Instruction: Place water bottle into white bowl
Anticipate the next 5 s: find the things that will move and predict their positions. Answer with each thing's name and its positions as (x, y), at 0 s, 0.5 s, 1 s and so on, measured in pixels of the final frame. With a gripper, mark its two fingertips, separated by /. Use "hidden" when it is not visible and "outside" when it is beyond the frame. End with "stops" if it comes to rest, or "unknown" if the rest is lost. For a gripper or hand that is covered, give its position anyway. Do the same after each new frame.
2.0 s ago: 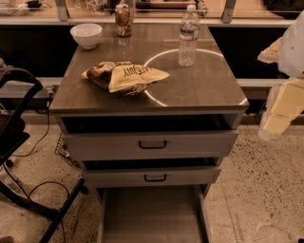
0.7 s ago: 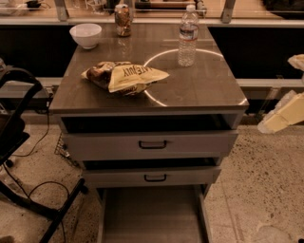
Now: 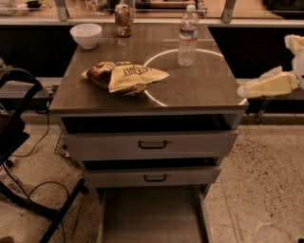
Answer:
robot gripper: (240, 92)/(286, 39) (229, 80)/(280, 29) (222, 75)/(273, 35) (210, 66)/(258, 40) (200, 54)/(238, 42) (191, 47)/(224, 35) (182, 39)/(209, 28) (181, 33)/(201, 26) (181, 27)/(192, 24) (181, 27)/(191, 24) (178, 27)/(189, 23)

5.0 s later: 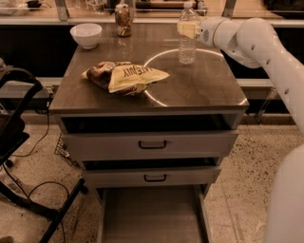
clear plastic water bottle: (188, 34) (173, 15) (144, 4) (122, 3) (105, 4) (103, 5) (101, 6) (92, 8) (83, 10) (81, 11) (80, 12)
robot gripper: (178, 27)/(189, 23) (164, 7)/(175, 6) outside outside outside outside outside (80, 0)/(91, 0) (70, 0)/(82, 0) (68, 1)/(80, 0) (66, 3)/(78, 1)

